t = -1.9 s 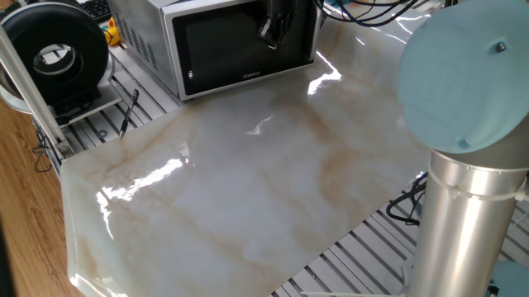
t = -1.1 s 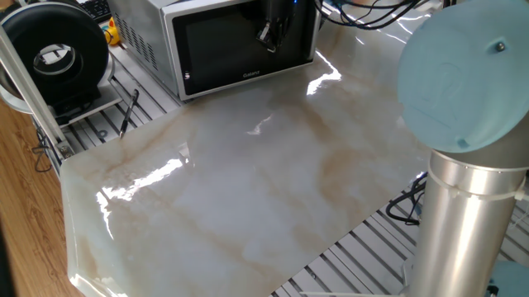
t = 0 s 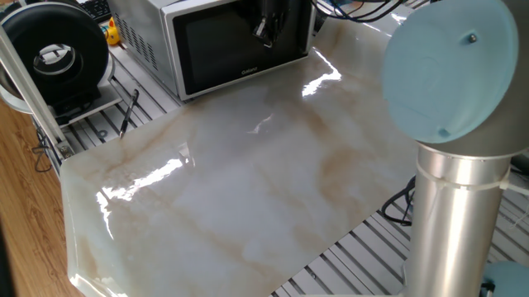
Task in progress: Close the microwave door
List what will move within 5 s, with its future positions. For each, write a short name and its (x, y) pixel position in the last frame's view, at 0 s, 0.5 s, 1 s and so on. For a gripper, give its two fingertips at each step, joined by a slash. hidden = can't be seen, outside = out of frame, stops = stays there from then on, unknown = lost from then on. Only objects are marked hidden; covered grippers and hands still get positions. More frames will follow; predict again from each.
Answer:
gripper: (268, 52)/(268, 51) (265, 48)/(265, 48) (263, 45)/(263, 44) (260, 43)/(260, 43) (260, 43)/(260, 43) (261, 44)/(262, 44) (265, 47)/(266, 47) (264, 50)/(264, 49) (262, 48)/(262, 48) (261, 46)/(261, 45) (258, 45)/(258, 45)

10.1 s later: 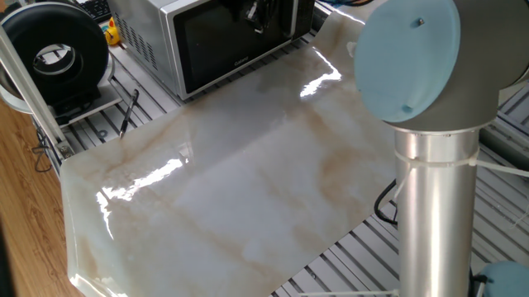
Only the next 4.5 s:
gripper: (259, 38)/(259, 38) (262, 40)/(263, 40) (269, 46)/(269, 46) (269, 48)/(269, 47) (266, 35)/(267, 34) (269, 30)/(270, 30) (275, 15)/(275, 14) (270, 15)/(270, 15) (267, 1)/(268, 1) outside

